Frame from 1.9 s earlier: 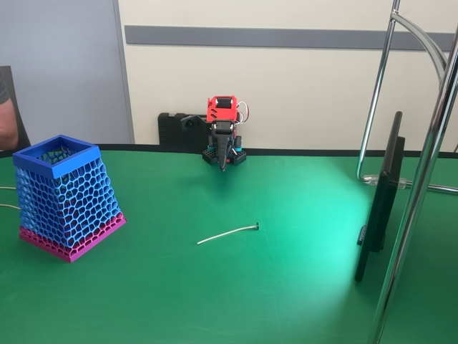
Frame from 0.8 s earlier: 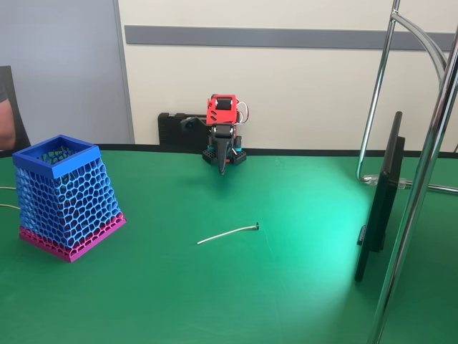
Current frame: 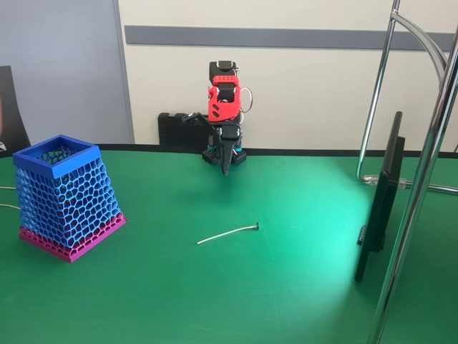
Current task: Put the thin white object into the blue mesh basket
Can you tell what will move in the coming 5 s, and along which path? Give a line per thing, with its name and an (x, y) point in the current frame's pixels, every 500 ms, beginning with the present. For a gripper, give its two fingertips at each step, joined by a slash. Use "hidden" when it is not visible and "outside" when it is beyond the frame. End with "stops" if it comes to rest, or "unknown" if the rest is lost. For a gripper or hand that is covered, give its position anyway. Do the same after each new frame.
thin white wick with metal tab: (228, 232) (228, 232) (228, 232) (228, 232) (228, 232) (228, 232) (228, 232) (228, 233) (230, 234) (221, 218) (154, 162)
gripper: (225, 176)/(225, 176) (225, 183)/(225, 183) (227, 198)/(232, 202) (236, 213)/(244, 220) (242, 223)/(251, 229) (245, 225)/(254, 232) (245, 224)/(252, 231) (245, 224)/(249, 227) (245, 222)/(246, 223) (240, 215)/(240, 216) (188, 171)/(188, 171)

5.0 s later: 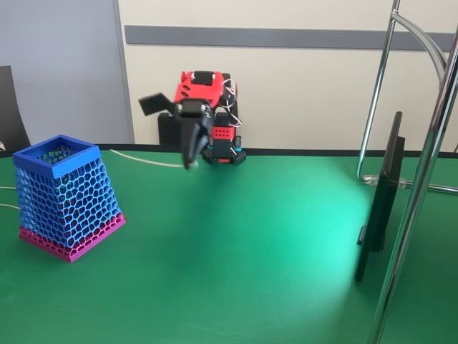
thin white wick with metal tab: (154, 162) (110, 135) (92, 124) (86, 129) (81, 129) (79, 130) (79, 139) (76, 134) hidden hidden hidden
gripper: (188, 171)/(188, 171) (134, 128)/(133, 127) (96, 114)/(95, 114) (87, 124)/(86, 123) (84, 125)/(83, 124) (78, 121)/(77, 120) (79, 137)/(78, 137) (77, 123)/(77, 123) (70, 121)/(64, 113) (95, 112)/(91, 105) (172, 135)/(172, 135)

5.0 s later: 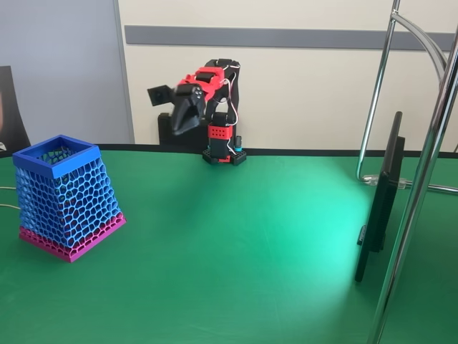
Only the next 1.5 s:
gripper: (172, 135)/(172, 135) (211, 151)/(211, 151) (218, 164)/(218, 164) (220, 172)/(220, 172)

